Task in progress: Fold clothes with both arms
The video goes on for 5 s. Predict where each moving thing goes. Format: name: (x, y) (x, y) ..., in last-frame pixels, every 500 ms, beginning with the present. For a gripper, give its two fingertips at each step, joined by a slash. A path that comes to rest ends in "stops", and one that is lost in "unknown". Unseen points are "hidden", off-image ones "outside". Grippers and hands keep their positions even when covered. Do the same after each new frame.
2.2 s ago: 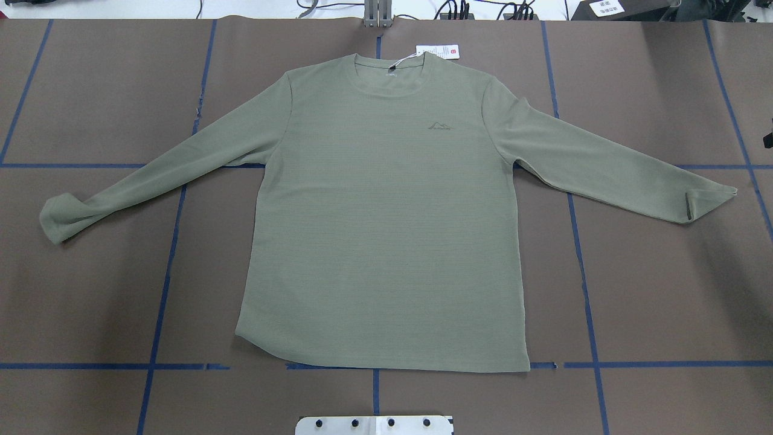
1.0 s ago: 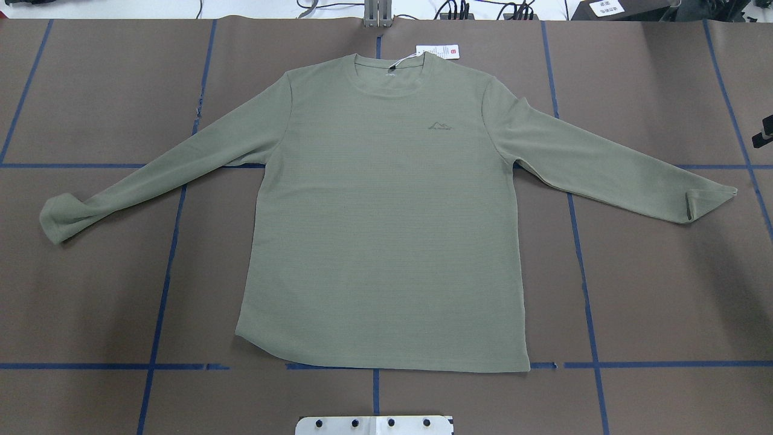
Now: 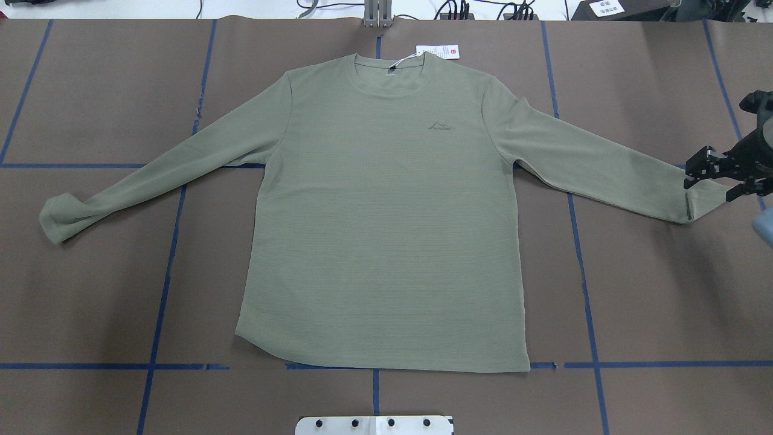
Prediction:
green long-sleeved shirt: (386, 210) (386, 210) (386, 210) (386, 210) (385, 210) (383, 210) (380, 210) (370, 210) (361, 211) stops
robot's right gripper: (685, 185)/(727, 197) (681, 191)/(714, 201) (675, 192)/(708, 201) (677, 194)/(707, 202) (681, 195)/(703, 202) (687, 192)/(688, 193) (650, 150)/(651, 151) (498, 99)/(499, 100) (351, 72)/(353, 74) (284, 96)/(295, 106) (273, 89)/(312, 123)

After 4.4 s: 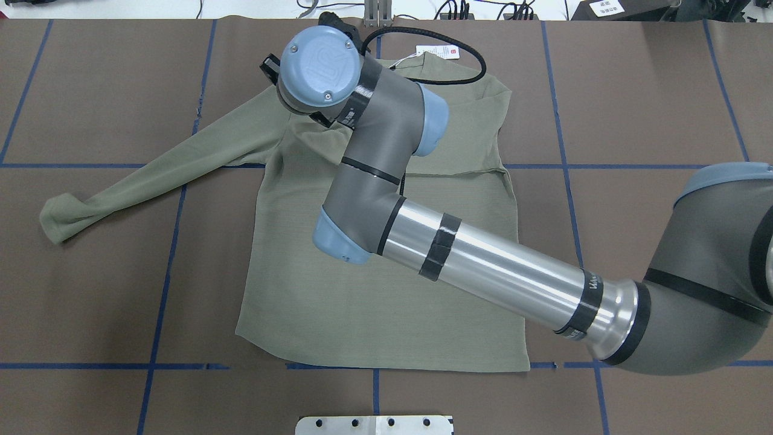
green long-sleeved shirt: (360, 211) (360, 211) (360, 211) (360, 211) (360, 211) (360, 211) (360, 211) (360, 211) (365, 212) (379, 214) (383, 214)
robot's left gripper: outside outside outside outside outside/(16, 194) (15, 213)/(45, 212) (38, 218)/(59, 218) (61, 212)/(62, 212) (152, 153)/(153, 153) (338, 102)/(340, 102) (445, 90)/(446, 89)
robot's right gripper: (294, 95)/(300, 100) (263, 90)/(302, 123) (353, 82)/(390, 114) (469, 76)/(506, 102) (562, 84)/(600, 106) (598, 98)/(636, 118) (601, 101)/(640, 121) (602, 102)/(641, 121) (611, 91)/(650, 111) (644, 74)/(684, 91) (667, 67)/(707, 85)

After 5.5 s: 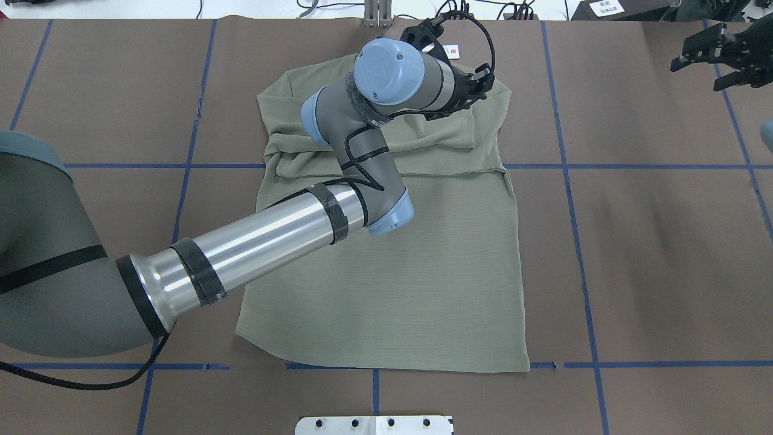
robot's left gripper: (471, 102)/(480, 97) (448, 109)/(482, 87) (431, 110)/(466, 87) (399, 102)/(433, 80) (361, 107)/(395, 84) (301, 103)/(335, 83) (265, 114)/(299, 95) (258, 119)/(292, 99) stops
robot's right gripper: (674, 68)/(714, 85) (690, 33)/(729, 51) outside outside (695, 127)/(732, 140) (632, 221)/(671, 227) (539, 293)/(582, 306) (496, 331)/(535, 354) (501, 337)/(531, 359) (514, 345)/(524, 352) (513, 344)/(532, 358)

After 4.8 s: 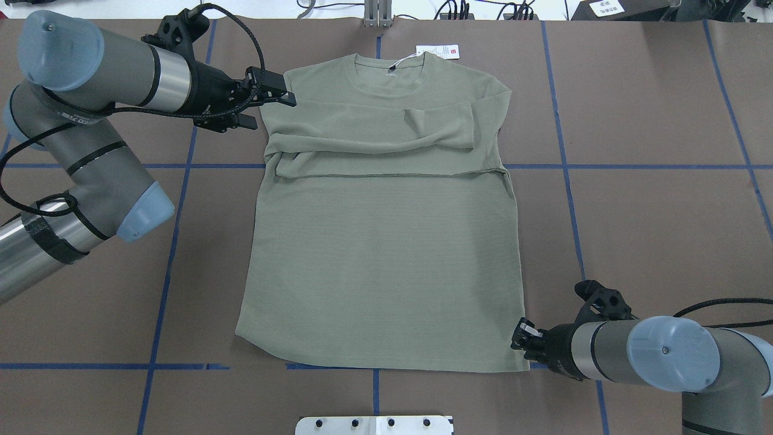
robot's left gripper: (258, 123)/(294, 102) (258, 123)/(294, 102) (258, 123)/(294, 102) (252, 130)/(287, 109) (255, 210)/(292, 189) (258, 314)/(300, 292) (224, 339)/(267, 319) (229, 341)/(270, 322) (239, 339)/(271, 324) (257, 332)/(258, 332) (262, 357)/(263, 356)
robot's right gripper: (515, 345)/(524, 352) (511, 348)/(539, 369) (515, 355)/(532, 367) (517, 359)/(518, 360) (517, 354)/(518, 354) (523, 333)/(523, 334) (524, 329)/(525, 330) (526, 329)/(526, 329) (526, 329)/(526, 330) (525, 330)/(526, 330) (543, 352)/(544, 353)

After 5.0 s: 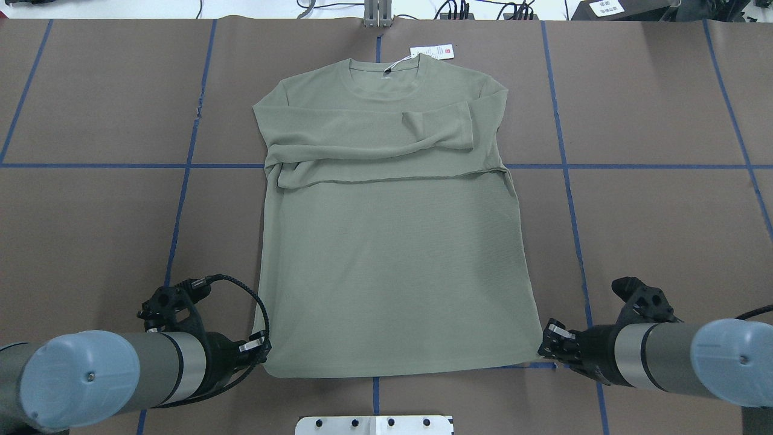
green long-sleeved shirt: (391, 219) (389, 199) (387, 179) (384, 159) (382, 153) stops
robot's left gripper: (262, 354)/(263, 354) (260, 352)/(261, 352) (269, 220)/(270, 219) (247, 132)/(248, 131) (249, 109)/(249, 108) (247, 99)/(253, 97) (233, 91)/(260, 80) stops
robot's right gripper: (541, 349)/(542, 349) (569, 344)/(570, 344) (546, 241)/(546, 241) (523, 135)/(524, 135) (506, 94)/(507, 94) (492, 88)/(500, 92) (491, 102)/(515, 118) (498, 161)/(523, 182) (494, 189)/(518, 210) (500, 201)/(519, 217) (506, 210)/(507, 210)

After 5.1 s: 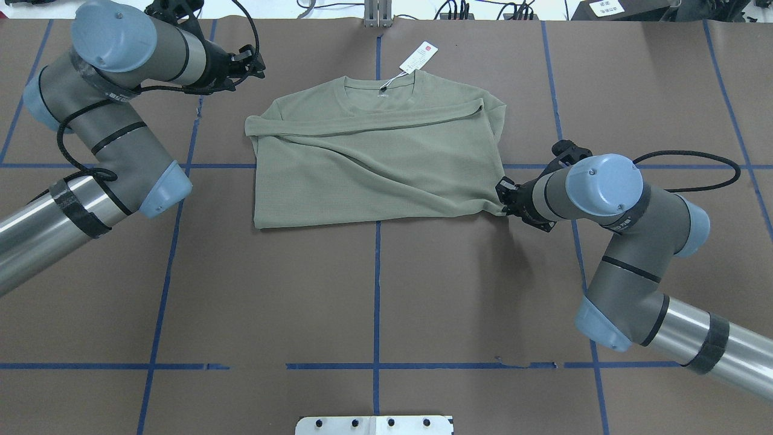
green long-sleeved shirt: (379, 152) (397, 180) (445, 250) (458, 286) (458, 286) (458, 286) (453, 283) (430, 267) (406, 251) (384, 224) (374, 202)
robot's left gripper: (235, 86)/(262, 74) (237, 95)/(264, 83) (248, 142)/(275, 125) (278, 209)/(307, 189) (290, 253)/(318, 237) (292, 260)/(314, 247) (294, 258)/(309, 249) (295, 236)/(296, 235) (281, 145)/(282, 145) (300, 82)/(301, 81) (314, 66)/(315, 66)
robot's right gripper: (506, 211)/(507, 212) (522, 268)/(523, 269) (532, 396)/(533, 397) outside (523, 353)/(567, 394) (532, 307)/(572, 348) (532, 299)/(570, 340) (530, 296)/(569, 337) (529, 280)/(566, 321) (530, 263)/(566, 306) (509, 236)/(542, 277)

